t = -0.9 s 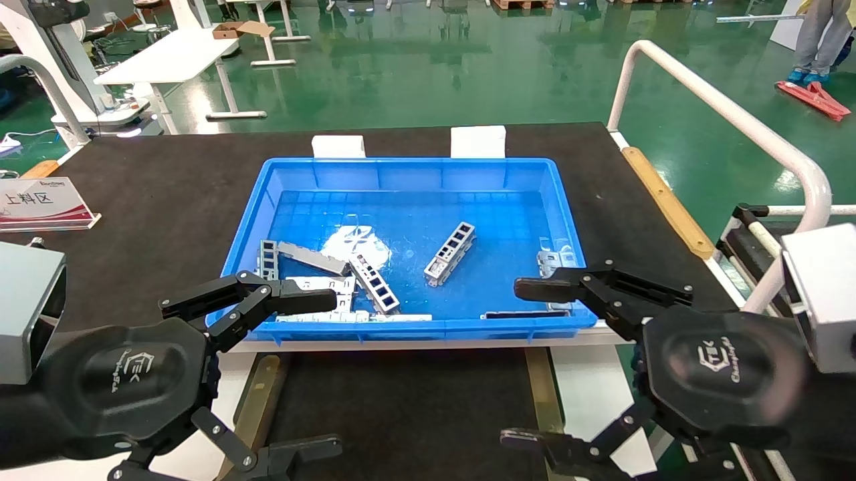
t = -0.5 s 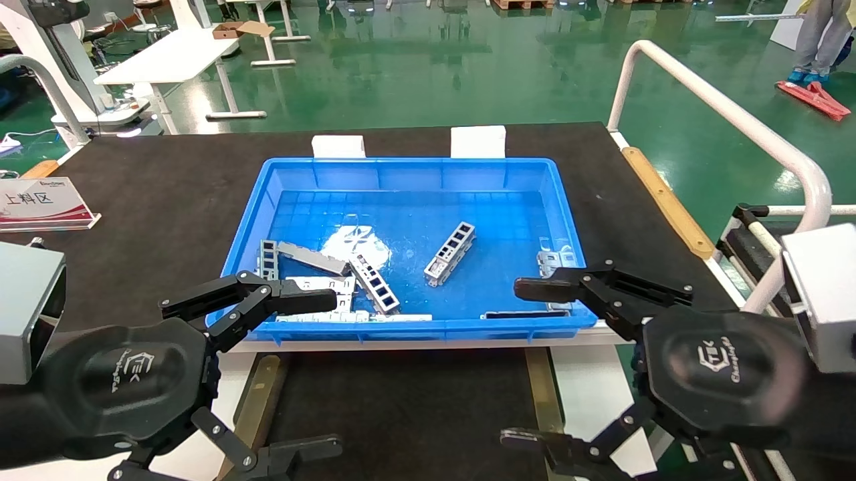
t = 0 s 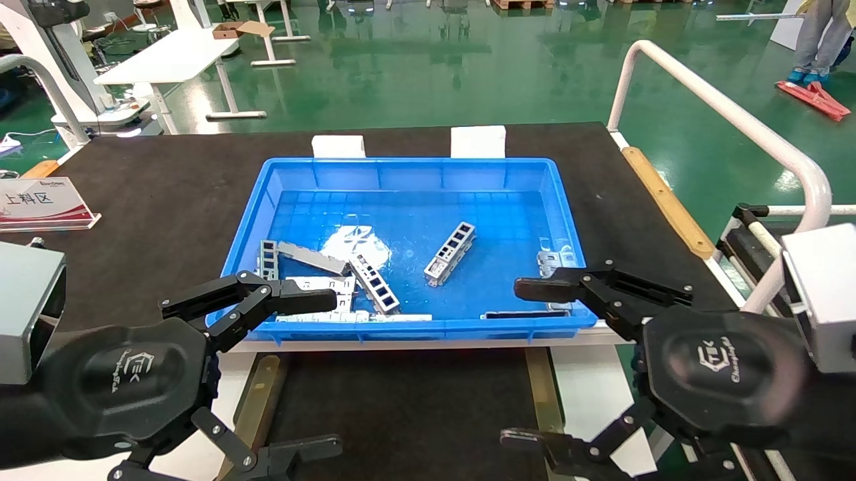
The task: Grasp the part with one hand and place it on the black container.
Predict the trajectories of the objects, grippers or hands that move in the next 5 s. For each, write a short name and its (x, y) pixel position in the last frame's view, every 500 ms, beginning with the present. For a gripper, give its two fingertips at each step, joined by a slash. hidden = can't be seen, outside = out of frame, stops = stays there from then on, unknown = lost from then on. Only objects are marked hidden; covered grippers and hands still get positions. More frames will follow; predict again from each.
gray slotted metal part: (449, 254) (449, 254) (449, 254) (449, 254) (449, 254) (449, 254) (449, 254) (449, 254) (450, 254) (453, 253) (477, 224)
robot's left gripper: (286, 430)/(293, 306) (289, 428)/(295, 305) (331, 370)/(325, 273) (405, 304)/(384, 239) (447, 253)/(419, 209) (467, 247)/(435, 212) (462, 258)/(428, 228) (459, 266)/(424, 240) (457, 266)/(428, 245) (451, 260)/(435, 249) (467, 229)/(459, 223)
robot's right gripper: (521, 417)/(527, 302) (521, 417)/(527, 302) (521, 417)/(527, 302) (521, 417)/(527, 302) (521, 417)/(527, 302) (521, 417)/(527, 302) (521, 417)/(527, 302) (520, 416)/(526, 303) (512, 402)/(518, 311) (502, 375)/(506, 330) (501, 358)/(502, 346)

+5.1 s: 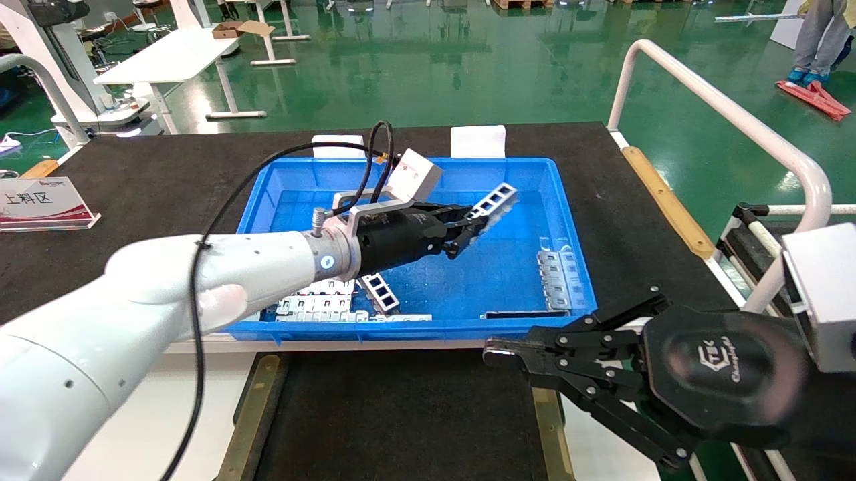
gray slotted metal part: (484, 215) (504, 206) (491, 327) (455, 402) (440, 432) (431, 412) (427, 398) (425, 395) (421, 397) (421, 401) (427, 402)
robot's left gripper: (472, 222)/(465, 216) (474, 222)/(468, 213) (446, 334)/(441, 321) (420, 445)/(414, 433) (427, 432)/(419, 427) (423, 409)/(415, 408) (421, 400)/(413, 400) (418, 399)/(410, 400) (414, 402)/(406, 403) (417, 406)/(406, 408) (433, 404)/(411, 405)
robot's right gripper: (501, 356)/(501, 348) (501, 354)/(501, 349) (501, 354)/(501, 349) (501, 354)/(501, 349) (501, 354)/(501, 349) (501, 354)/(501, 349) (501, 354)/(501, 349) (501, 354)/(501, 349) (501, 354)/(501, 349) (501, 360)/(502, 344) (504, 381)/(508, 326)

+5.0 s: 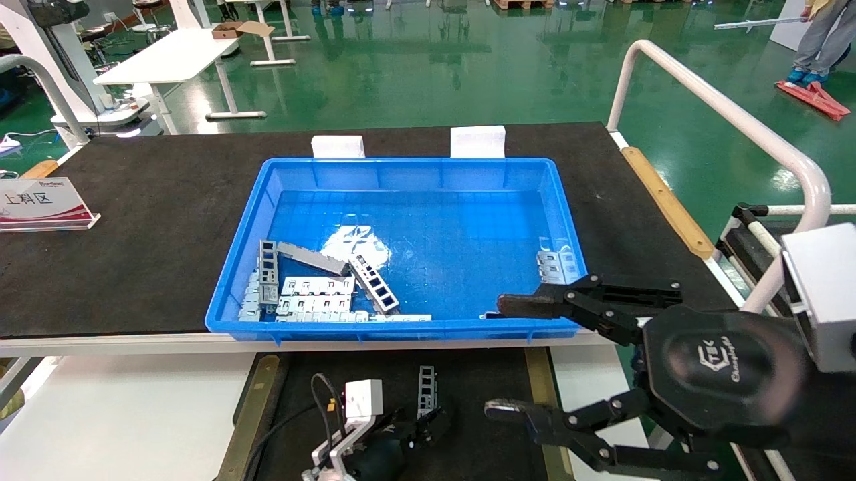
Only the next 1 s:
robot's left gripper: (433, 404)/(411, 405) (430, 430)/(397, 416) (395, 452)/(362, 417)
robot's right gripper: (504, 381)/(508, 326) (514, 407)/(521, 308) (520, 417)/(527, 303)

